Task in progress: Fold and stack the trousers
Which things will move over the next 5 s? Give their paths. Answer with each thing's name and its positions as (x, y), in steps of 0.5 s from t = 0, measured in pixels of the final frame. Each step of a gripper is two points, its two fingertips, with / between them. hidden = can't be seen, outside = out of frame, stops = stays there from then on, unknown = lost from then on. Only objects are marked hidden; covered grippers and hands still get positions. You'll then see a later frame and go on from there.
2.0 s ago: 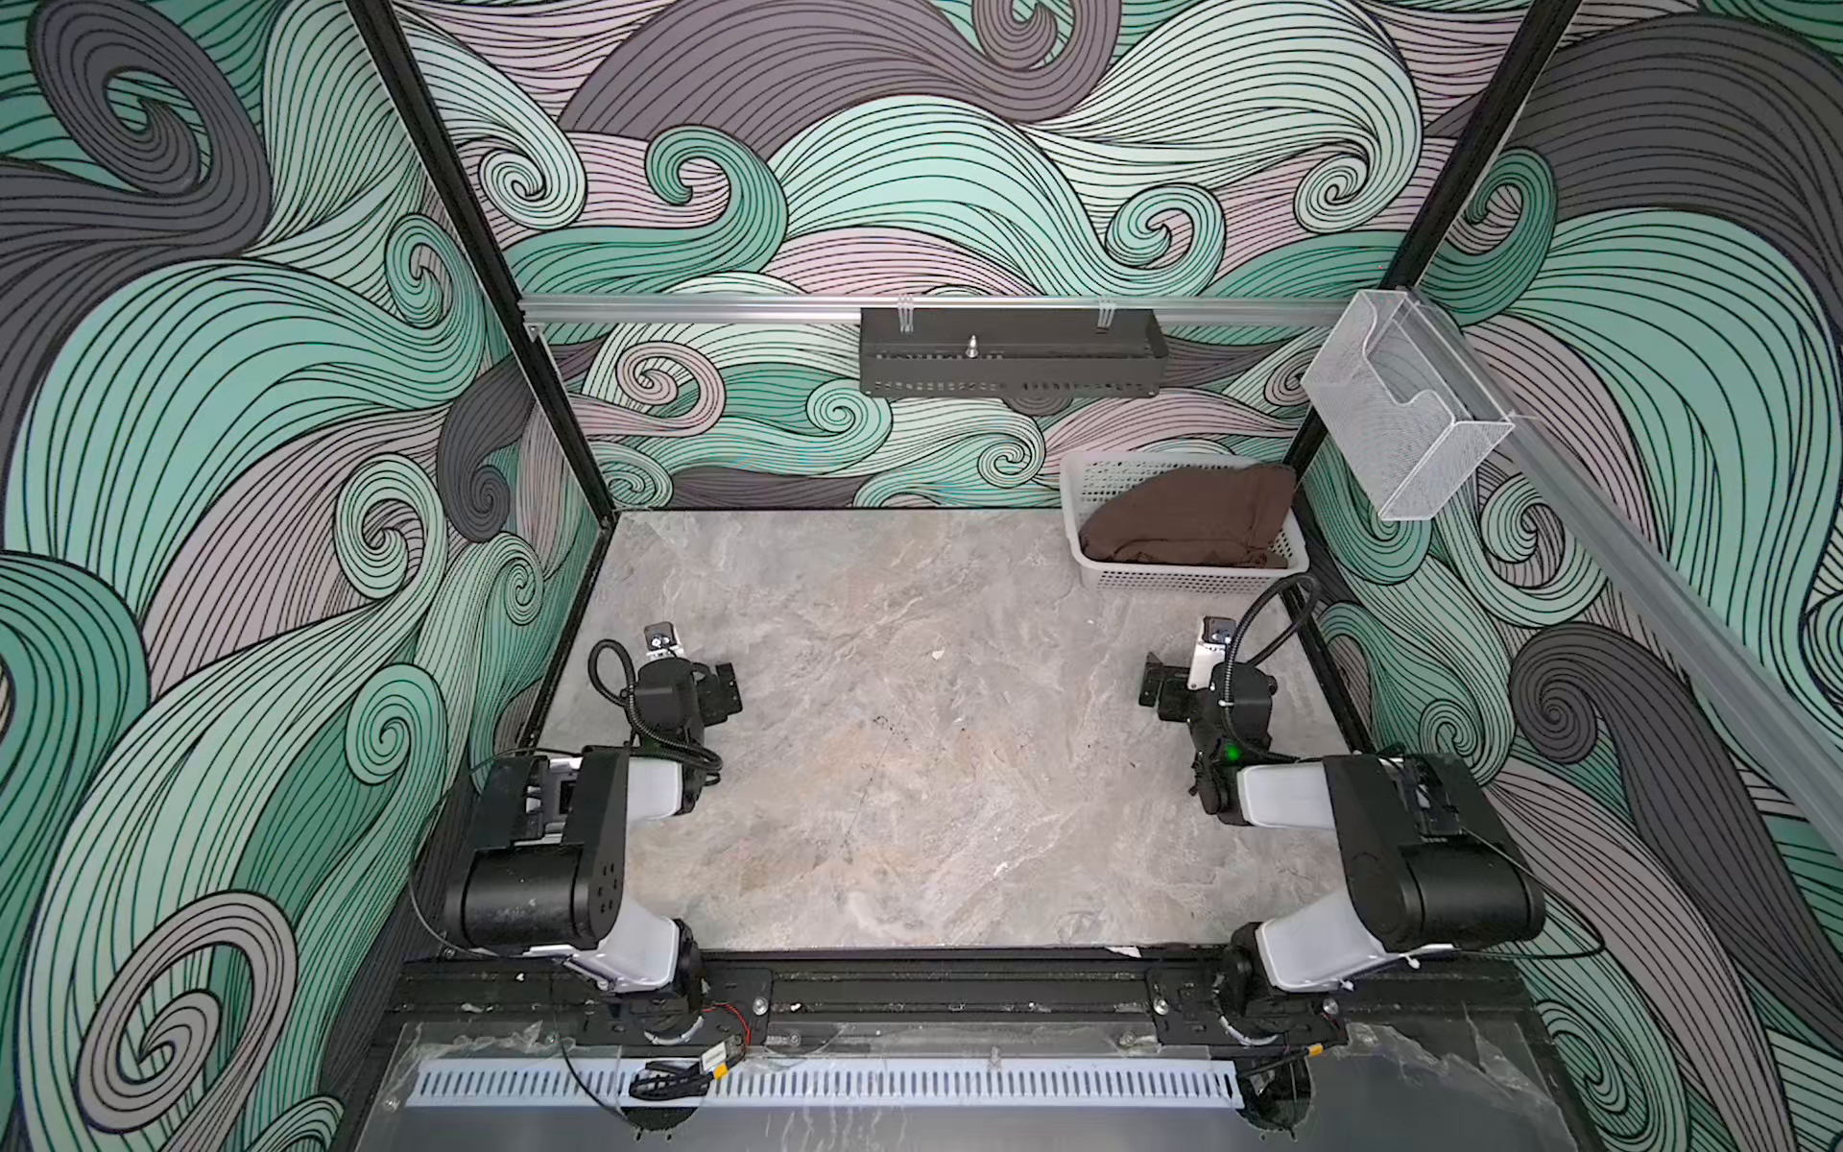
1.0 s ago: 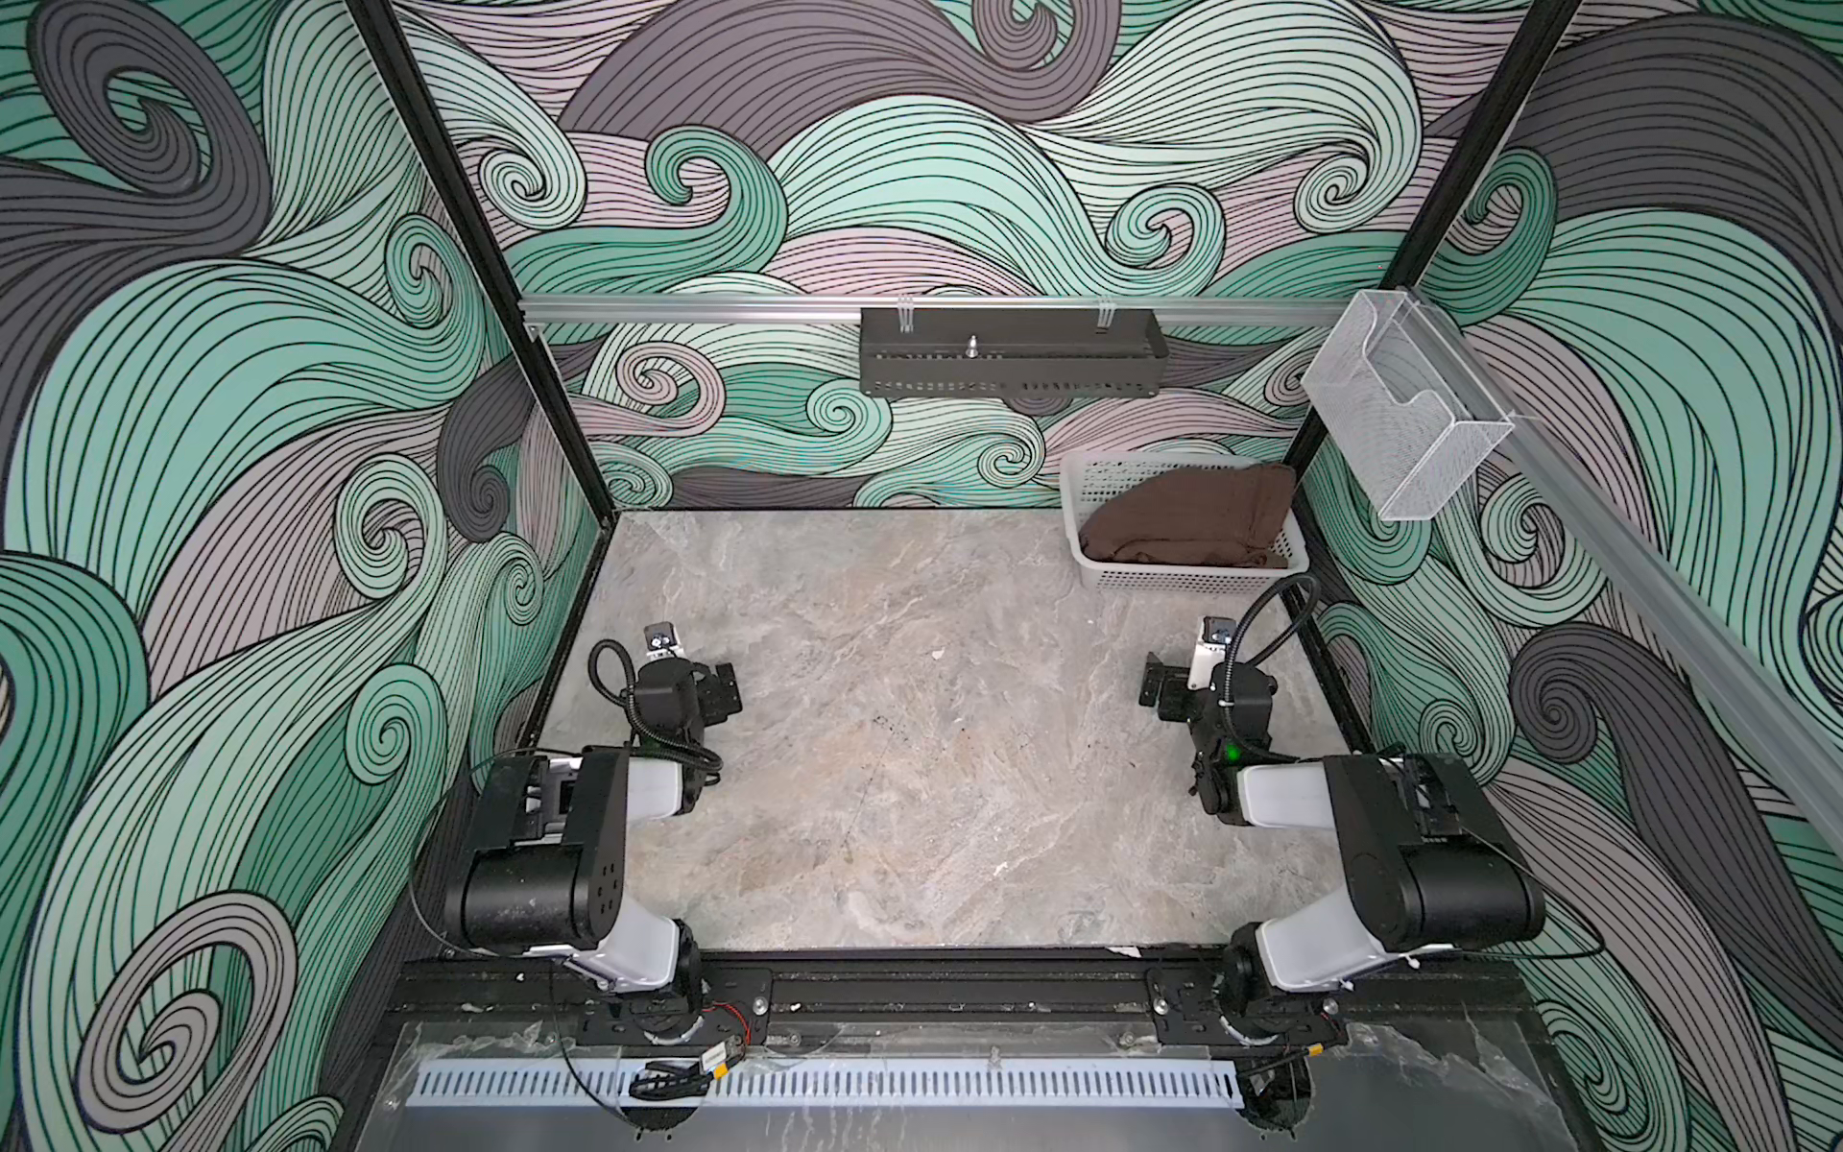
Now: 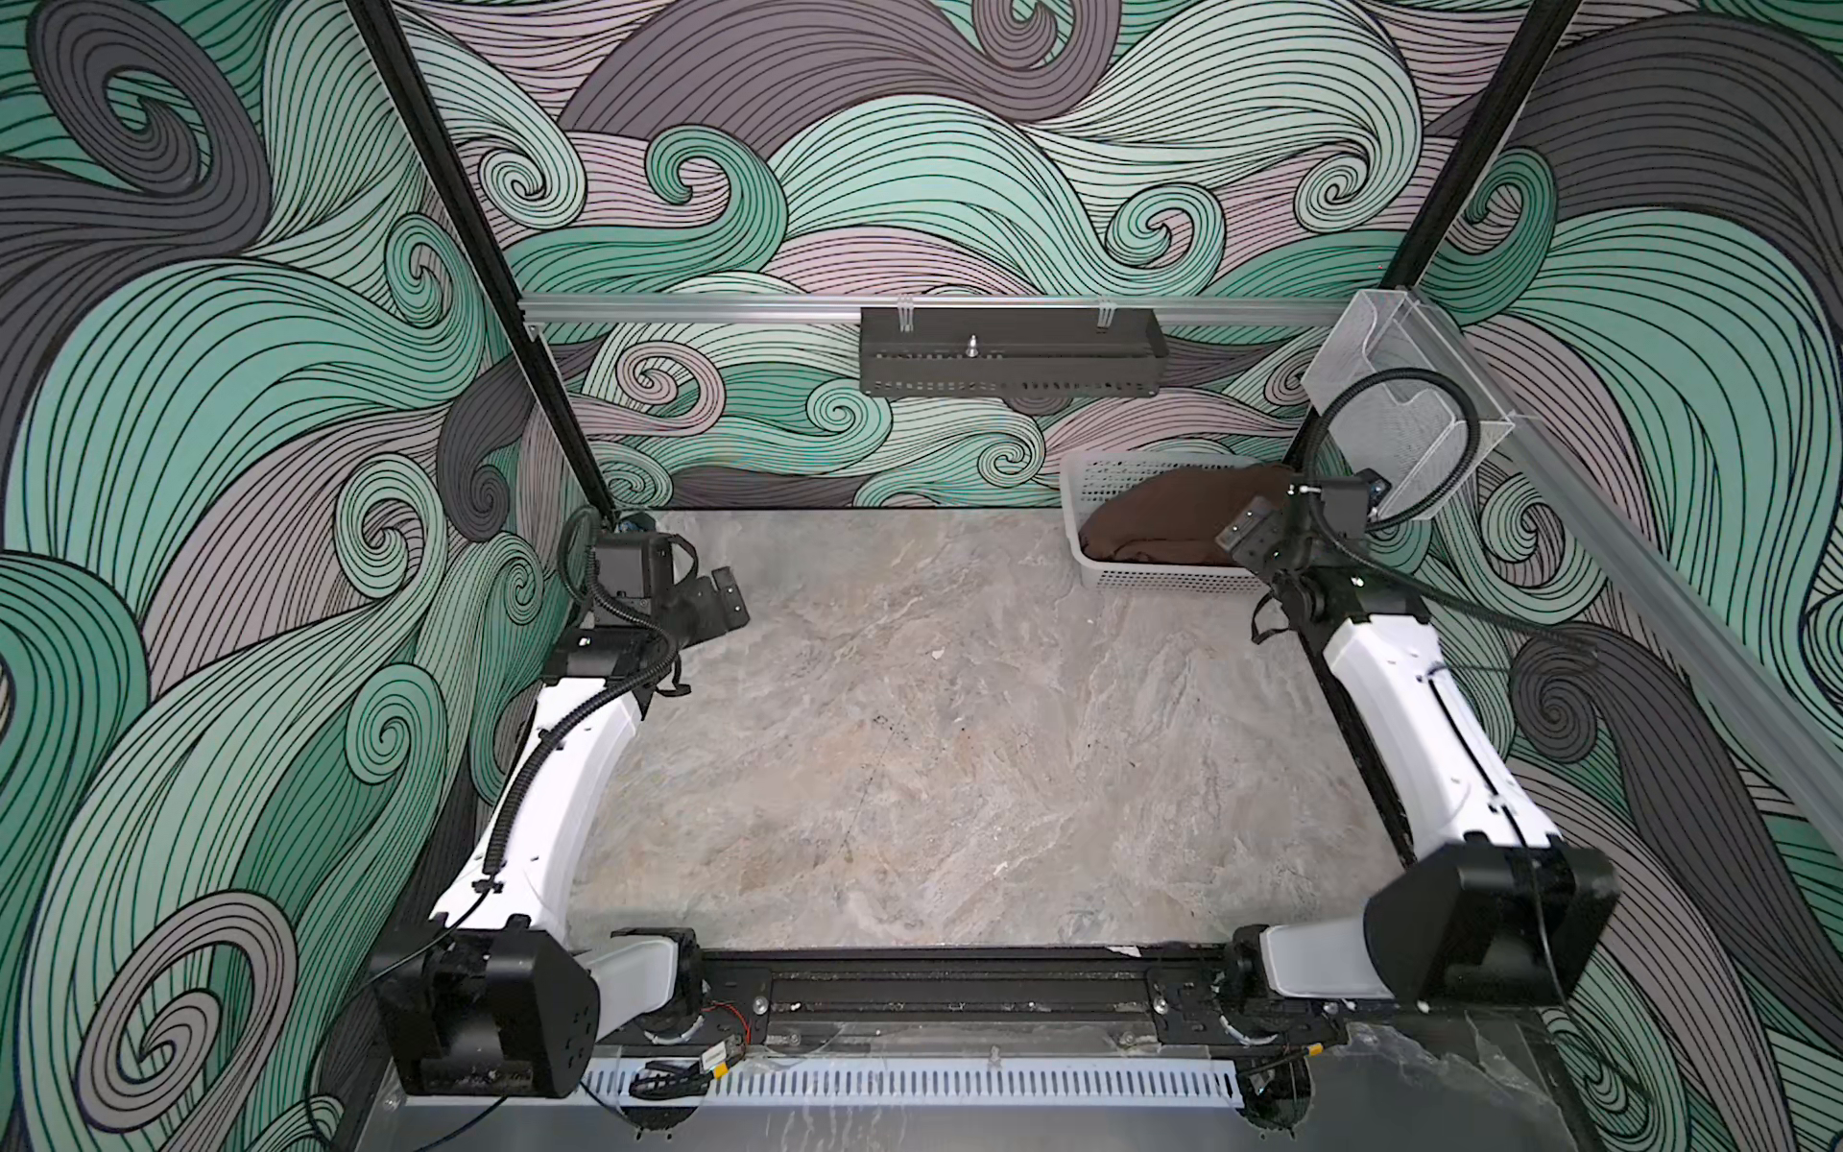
brown trousers: (1192, 516) (1192, 516) (1192, 516) (1190, 514) (1189, 482) (1200, 440) (1042, 422) (920, 624) (968, 737) stops
robot's left gripper: (663, 613)/(733, 588) (758, 645)/(825, 627) (781, 649)/(847, 633) (783, 647)/(848, 632) (765, 617)/(824, 603) (727, 638)/(778, 627) (691, 665)/(743, 653) (657, 683)/(722, 668) (690, 713)/(757, 698) (771, 773)/(832, 748) (803, 794)/(860, 766)
robot's right gripper: (1247, 522)/(1311, 572) (1193, 501)/(1240, 546) (1175, 506)/(1216, 549) (1189, 519)/(1192, 523) (1224, 438)/(1226, 442) (1256, 370)/(1259, 375) (1099, 340)/(1102, 343) (943, 566)/(947, 566) (1090, 638)/(1157, 644) (1004, 653)/(1073, 660) (928, 678)/(993, 678)

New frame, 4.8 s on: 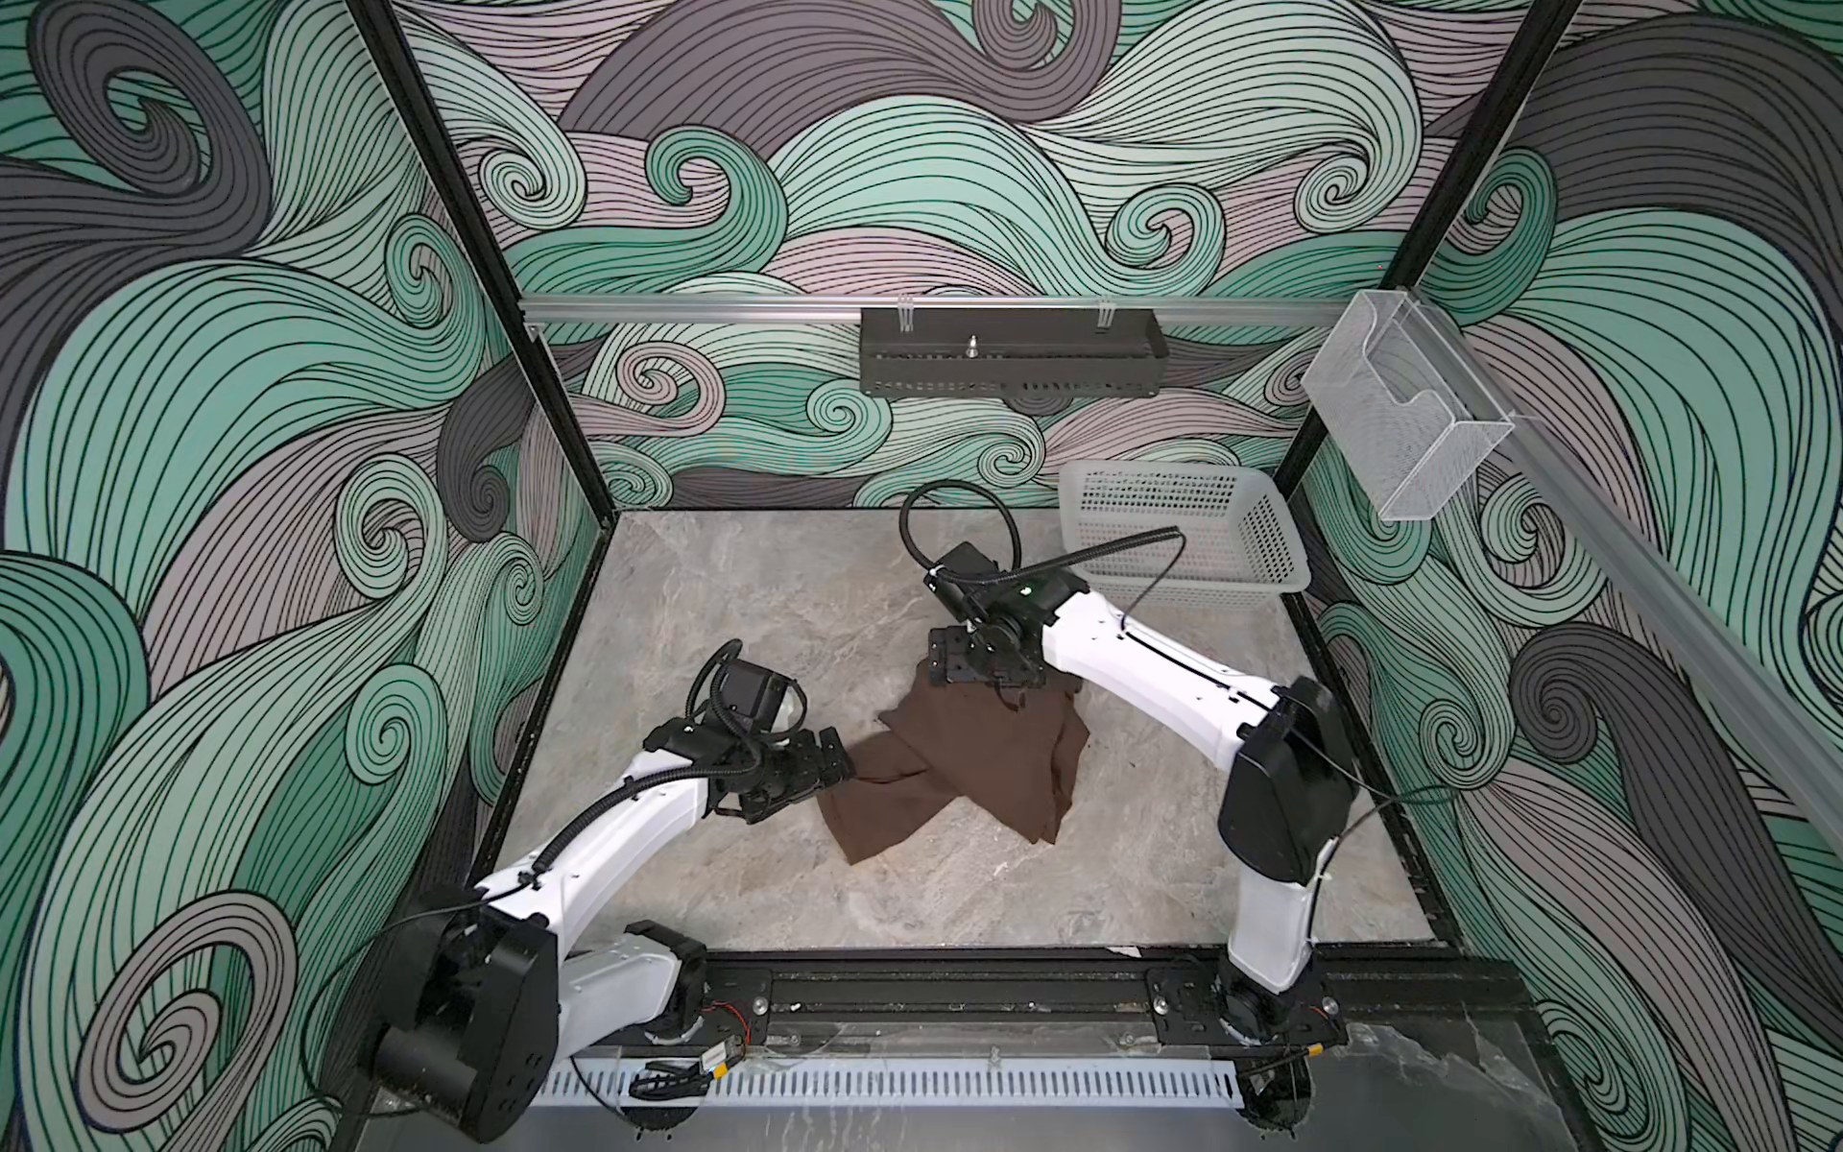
brown trousers: (968, 737) (968, 739) (962, 732) (940, 707) (930, 717) (925, 740) (921, 757) (921, 757) (927, 745) (940, 739) (949, 754)
robot's left gripper: (795, 796)/(854, 768) (830, 791)/(876, 768) (853, 772)/(856, 771) (723, 630)/(727, 629) (659, 687)/(707, 669) (649, 701)/(713, 674) (674, 724)/(732, 694) (660, 727)/(720, 695) (648, 726)/(710, 694) (652, 746)/(711, 710) (664, 777)/(707, 732)
robot's right gripper: (943, 670)/(1009, 671) (914, 680)/(971, 677) (948, 673)/(949, 673) (1043, 570)/(1044, 570) (1144, 721)/(1185, 740) (1156, 663)/(1204, 688) (1074, 656)/(1118, 665) (1087, 683)/(1126, 687) (1111, 644)/(1112, 645) (1222, 683)/(1223, 684) (1237, 766)/(1238, 767)

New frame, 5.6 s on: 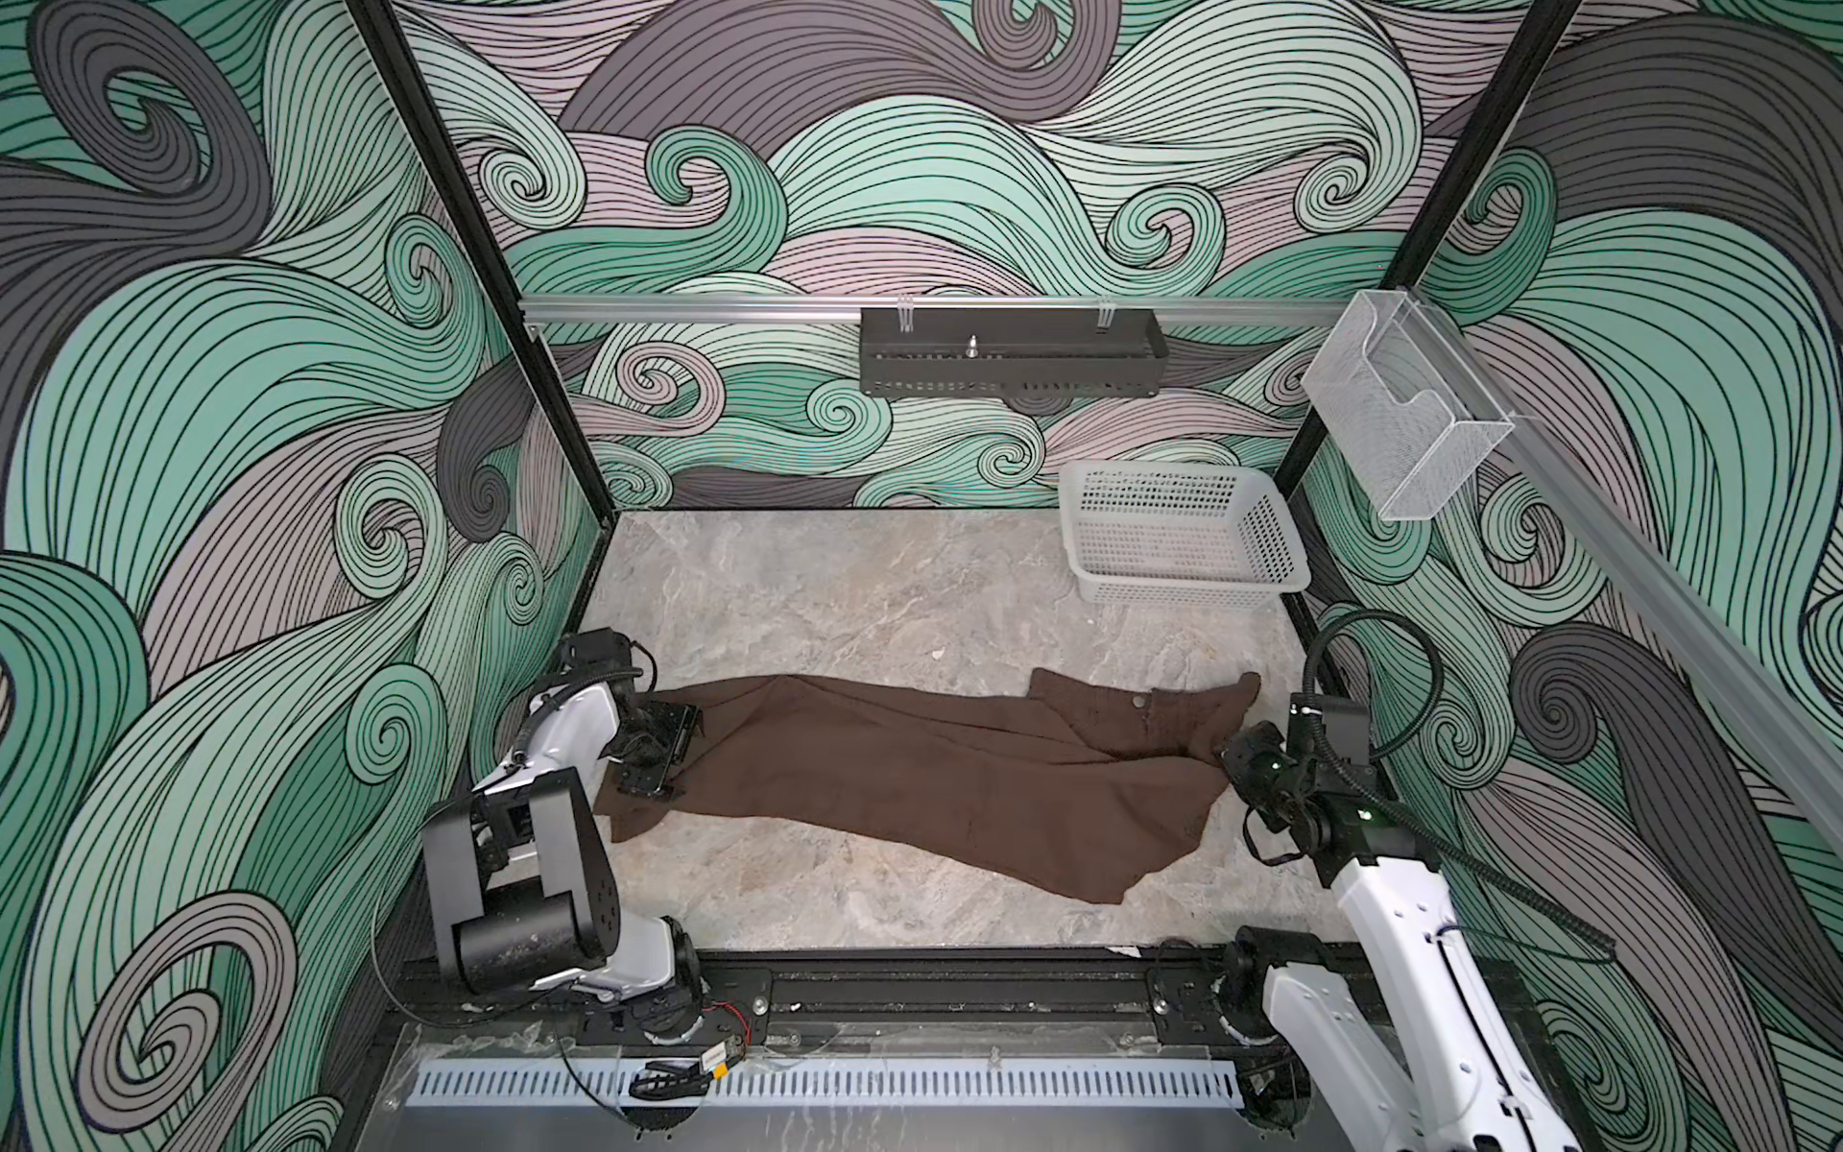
brown trousers: (959, 772) (959, 772) (930, 762) (909, 746) (915, 726) (953, 745) (957, 751) (940, 741) (922, 730) (891, 724) (903, 635)
robot's left gripper: (683, 790)/(700, 738) (678, 784)/(688, 745) (666, 723)/(667, 721) (574, 513)/(574, 512) (575, 649)/(575, 648) (582, 752)/(582, 750) (559, 748)/(559, 746) (546, 747)/(545, 745) (537, 733)/(537, 731) (553, 700)/(553, 698) (488, 456)/(487, 454)
robot's right gripper: (1229, 752)/(1229, 752) (1225, 744)/(1225, 745) (1225, 740)/(1225, 741) (1245, 597)/(1245, 598) (1255, 687)/(1255, 688) (1276, 762)/(1305, 840) (1288, 772)/(1304, 840) (1258, 789)/(1266, 816) (1292, 708)/(1293, 710) (1251, 729)/(1251, 731) (1333, 475)/(1333, 477)

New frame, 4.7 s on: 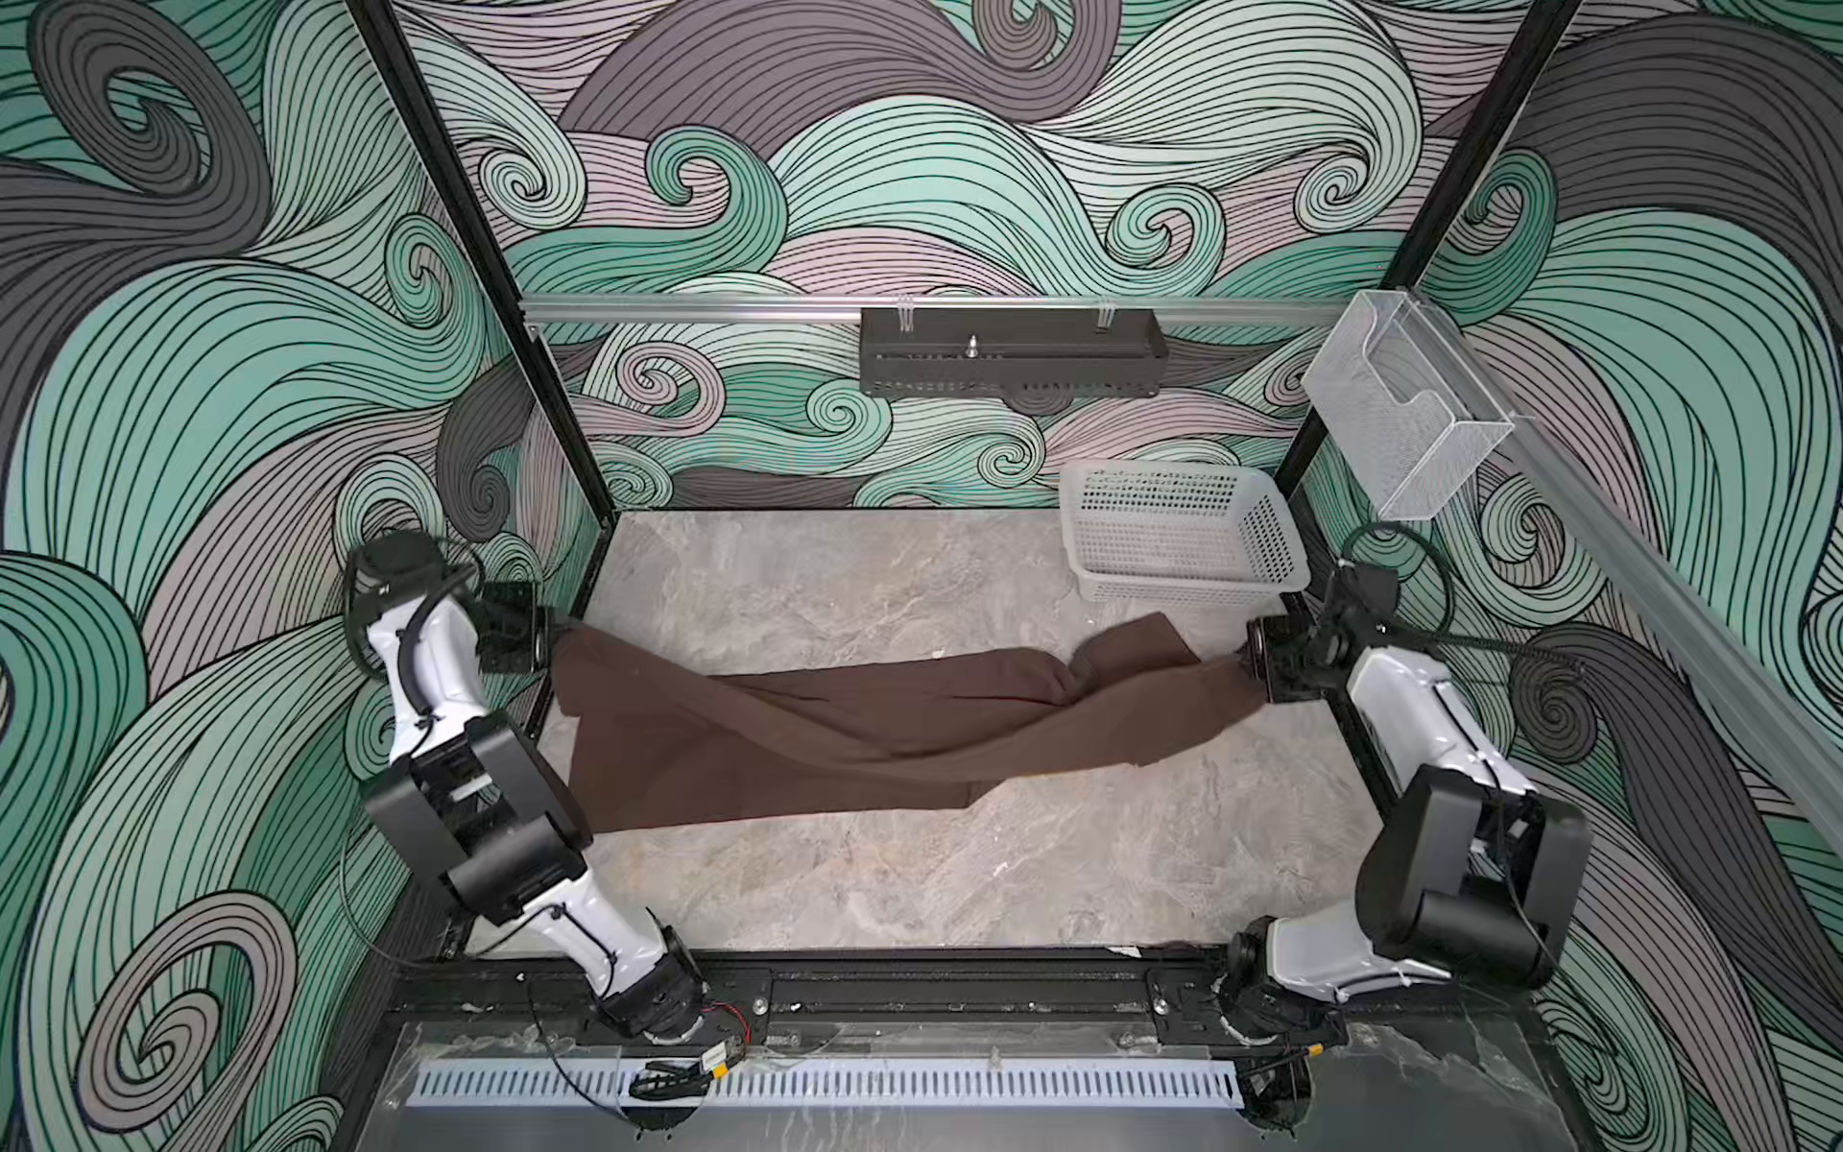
brown trousers: (878, 723) (916, 590) (963, 710) (977, 743) (973, 755) (973, 755) (973, 755) (971, 751) (961, 735) (948, 740) (945, 745)
robot's left gripper: (566, 627)/(566, 626) (464, 503)/(464, 501) (553, 774)/(552, 772) (545, 815)/(545, 813) (518, 828)/(523, 742) (596, 774)/(619, 699) (642, 750)/(682, 694) (661, 752)/(691, 719) (646, 649)/(647, 648) (613, 586)/(614, 585) (609, 580)/(634, 559)
robot's right gripper: (1239, 655)/(1239, 657) (1367, 539)/(1367, 541) (1309, 774)/(1309, 776) (1316, 825)/(1318, 831) (1340, 765)/(1355, 836) (1190, 731)/(1221, 786) (1150, 771)/(1187, 819) (1145, 766)/(1183, 812) (1158, 759)/(1192, 807) (1191, 768)/(1226, 819) (1192, 783)/(1237, 843)

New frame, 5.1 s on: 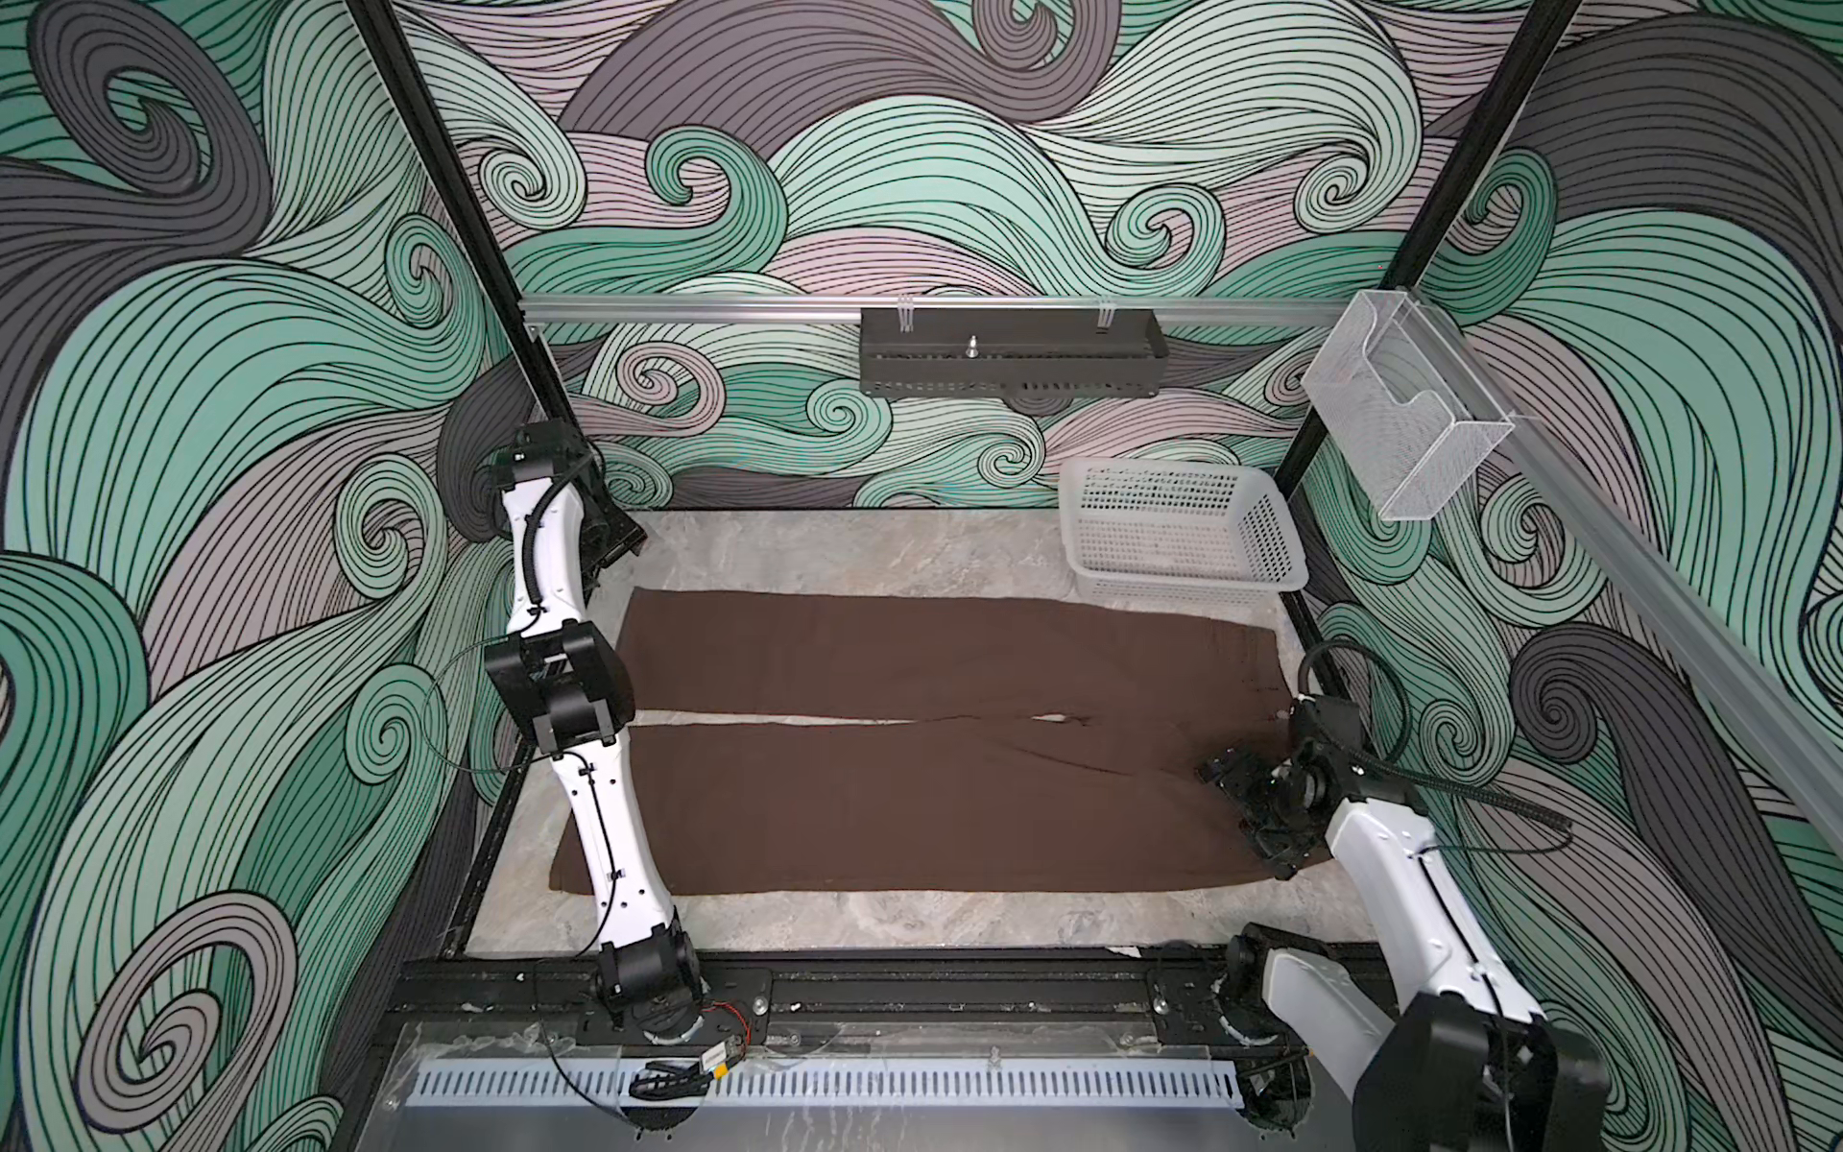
robot's left gripper: (600, 580)/(636, 550) (604, 694)/(647, 650) (651, 822)/(675, 775) (643, 820)/(657, 790) (639, 832)/(647, 814) (592, 842)/(605, 817) (645, 796)/(656, 776) (628, 829)/(632, 824) (609, 831)/(618, 816) (665, 805)/(671, 797) (668, 835)/(669, 833)
robot's right gripper: (1199, 776)/(1249, 842) (1244, 731)/(1280, 799) (1264, 767)/(1281, 823) (1260, 795)/(1263, 810) (1256, 792)/(1257, 801) (1255, 845)/(1259, 866) (1258, 816)/(1259, 823) (1226, 824)/(1226, 824) (1225, 815)/(1227, 823) (1223, 788)/(1226, 799) (1223, 798)/(1227, 817)

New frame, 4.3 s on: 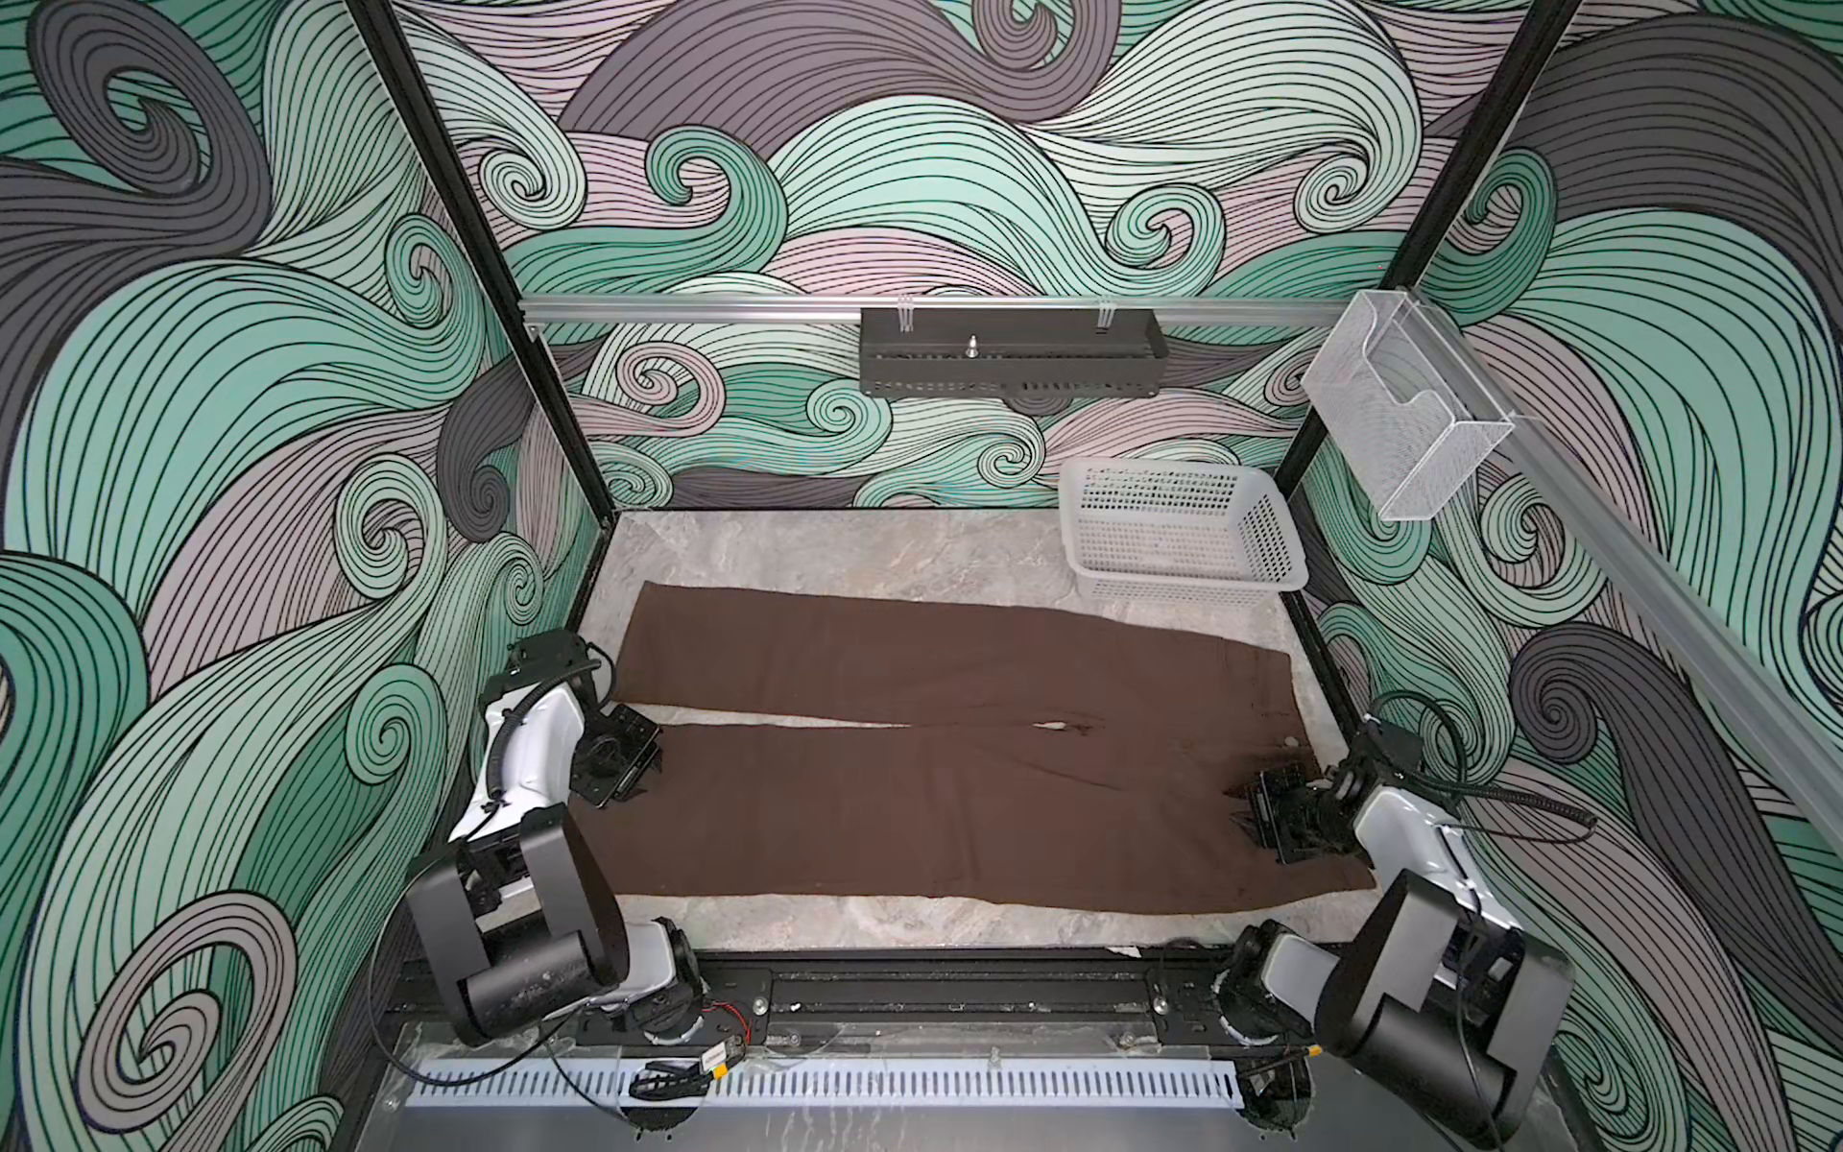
robot's left gripper: (643, 788)/(656, 771) (678, 828)/(679, 827) (649, 848)/(649, 847) (628, 855)/(640, 835) (625, 668)/(654, 636) (690, 659)/(710, 644) (673, 664)/(690, 653) (667, 662)/(693, 643) (627, 620)/(670, 585) (625, 642)/(675, 592) (612, 646)/(666, 592)
robot's right gripper: (1226, 792)/(1231, 814) (1220, 800)/(1222, 810) (1224, 792)/(1230, 820) (1233, 808)/(1246, 849) (1270, 706)/(1278, 732) (1238, 692)/(1240, 699) (1237, 671)/(1240, 681) (1234, 655)/(1244, 681) (1261, 635)/(1284, 686) (1275, 670)/(1293, 723) (1296, 654)/(1304, 702)

